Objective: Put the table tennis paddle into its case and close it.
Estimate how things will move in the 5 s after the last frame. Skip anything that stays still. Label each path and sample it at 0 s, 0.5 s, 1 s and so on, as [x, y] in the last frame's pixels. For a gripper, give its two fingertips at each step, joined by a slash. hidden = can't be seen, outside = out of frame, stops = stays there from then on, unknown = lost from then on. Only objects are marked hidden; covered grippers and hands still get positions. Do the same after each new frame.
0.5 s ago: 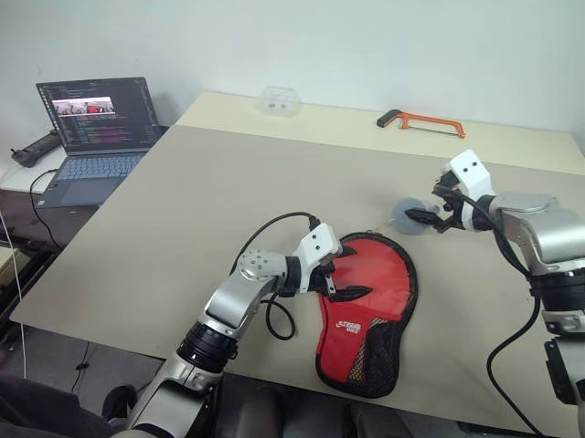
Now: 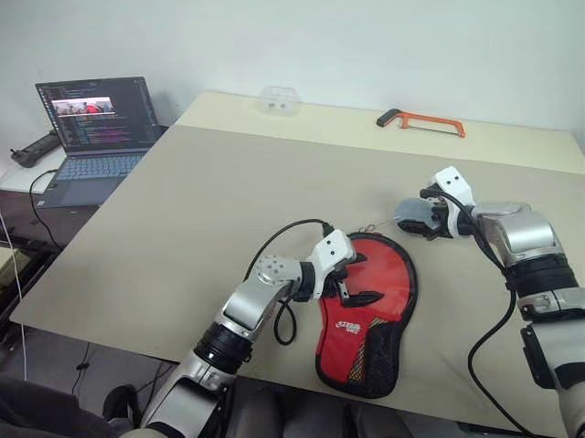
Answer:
red and black paddle case: [368, 311] [369, 311] [370, 312] [372, 312] [376, 314] [380, 316] [382, 317] [380, 320] stops
blue-grey round zipper charm: [414, 215] [426, 214] [438, 213] [452, 214] [477, 236] [508, 302] [502, 365] [479, 407] hidden hidden hidden
left gripper: [384, 295]/[367, 258] [386, 296]/[369, 260] [387, 298]/[371, 262] [388, 299]/[372, 264] [391, 302]/[375, 266] [394, 303]/[378, 266] stops
right gripper: [398, 224]/[406, 219] [413, 222]/[420, 216] [428, 219]/[433, 214] [445, 218]/[449, 214] [473, 242]/[476, 236] [511, 311]/[513, 304] [503, 378]/[504, 370] [481, 424]/[481, 415] outside outside outside

